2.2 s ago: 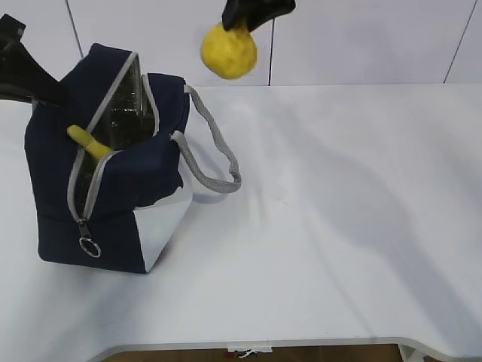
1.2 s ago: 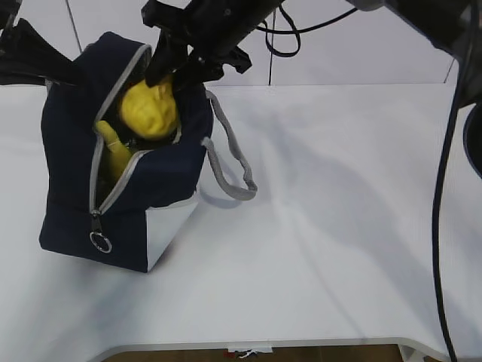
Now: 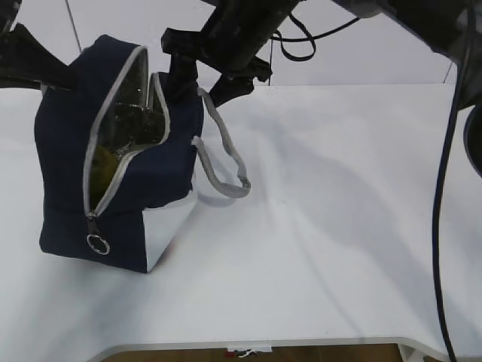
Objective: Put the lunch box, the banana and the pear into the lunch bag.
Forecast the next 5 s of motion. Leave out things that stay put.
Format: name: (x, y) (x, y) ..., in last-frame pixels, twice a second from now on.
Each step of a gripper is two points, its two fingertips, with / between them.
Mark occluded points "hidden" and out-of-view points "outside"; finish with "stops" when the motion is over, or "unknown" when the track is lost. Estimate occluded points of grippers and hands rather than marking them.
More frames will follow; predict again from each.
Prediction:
yellow pear: (101, 170) (103, 168) (146, 157) hidden hidden hidden hidden hidden hidden hidden hidden
navy lunch bag: (117, 157) (117, 155) (176, 133) (243, 130) (251, 134) (254, 143) stops
robot's left gripper: (73, 84)/(73, 84) (72, 86)/(73, 85) (126, 62)/(126, 61) (198, 69)/(198, 68) (206, 89)/(206, 89) (204, 97)/(210, 88) (177, 93)/(186, 75) (165, 75)/(173, 54) (87, 99)/(102, 92) (40, 106)/(61, 111) (27, 94)/(48, 100)
robot's right gripper: (172, 94)/(208, 102) (188, 91)/(192, 92) (231, 59)/(233, 59) (279, 46)/(281, 46) (278, 54)/(280, 53) (254, 74)/(281, 64) outside (324, 9)/outside (386, 61)/(426, 46) (409, 86)/(449, 71) (381, 152)/(419, 133)

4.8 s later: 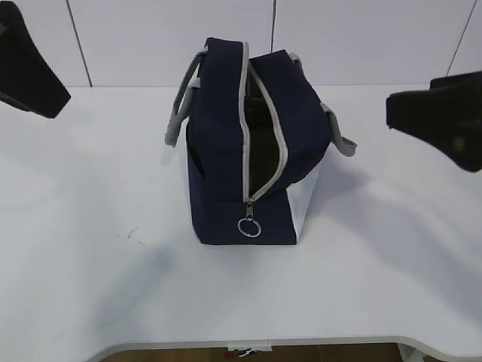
robot's right gripper: (387, 114)/(426, 98) (353, 190)/(388, 167) (296, 208)/(329, 183) (262, 230)/(292, 207) (254, 248)/(283, 227) (248, 252)/(277, 233) (242, 250)/(271, 231) (237, 243)/(265, 225) (237, 247)/(263, 230) (244, 243)/(257, 234) (250, 239)/(251, 238)

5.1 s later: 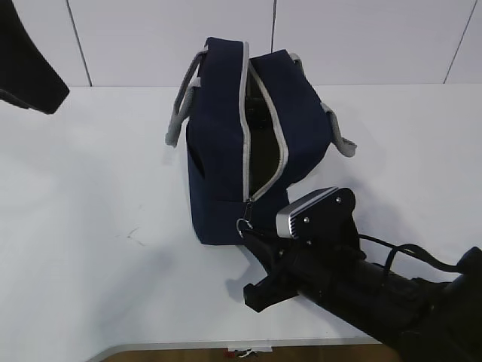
navy lunch bag: (252, 143) (252, 143) (252, 143) (250, 143) (241, 143) (234, 143) stops
robot's left gripper: (34, 96)/(54, 101) (41, 96)/(60, 100) (37, 103)/(57, 109) (65, 135)/(83, 144) (103, 134)/(120, 143) (132, 131)/(149, 138) (143, 127)/(156, 132) (129, 129)/(142, 134) (151, 175)/(165, 184) (145, 170)/(170, 179) (168, 131)/(195, 140)
robot's right gripper: (250, 238)/(251, 238) (257, 231)/(258, 231) (272, 218)/(273, 217) (261, 166)/(262, 165) (235, 94)/(236, 94) (218, 62)/(219, 61) (228, 57)/(229, 57) stops

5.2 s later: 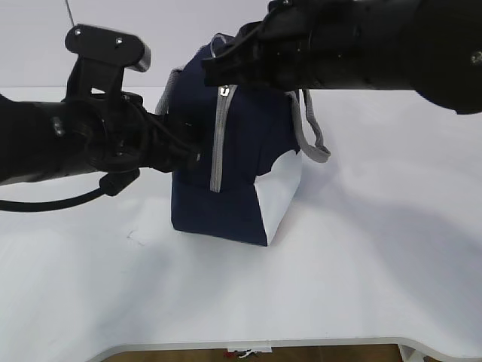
navy lunch bag: (233, 143) (233, 146) (229, 158) (222, 175) (214, 188) (212, 191) (210, 192) (207, 194) (202, 195) (184, 191) (165, 187)
robot's left gripper: (174, 125)/(200, 133) (195, 145)/(195, 145) (187, 159)/(187, 159) (163, 182)/(163, 182) (146, 197)/(146, 197) (143, 164)/(158, 182) (128, 73)/(160, 79) (191, 88)/(221, 89) (212, 107)/(219, 108) (200, 113)/(201, 113) (176, 86)/(176, 86)
robot's right gripper: (226, 60)/(228, 60) (226, 59)/(227, 58) (255, 37)/(256, 37) (273, 41)/(274, 41) (269, 52)/(270, 52) (272, 50)/(273, 50) (274, 58)/(275, 58) (274, 60)/(275, 60) (275, 66)/(276, 66) (274, 58)/(275, 58) (269, 92)/(270, 92)

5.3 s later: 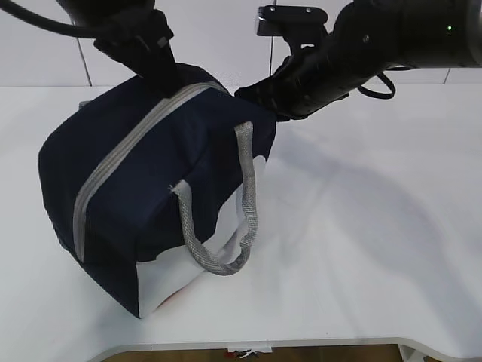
navy lunch bag: (154, 185) (158, 190) (163, 196) (162, 197) (156, 194) stops
robot's left gripper: (172, 85)/(172, 85) (172, 86)/(172, 86) (185, 102)/(185, 102) (182, 109)/(188, 113) (156, 89)/(175, 100) (102, 29)/(126, 40) (7, 78)/(30, 94) outside outside stops
robot's right gripper: (268, 114)/(269, 114) (268, 115)/(269, 114) (268, 108)/(285, 106) (295, 92)/(322, 86) (347, 80)/(378, 72) (320, 80)/(352, 78) (373, 71)/(409, 72) outside outside outside outside

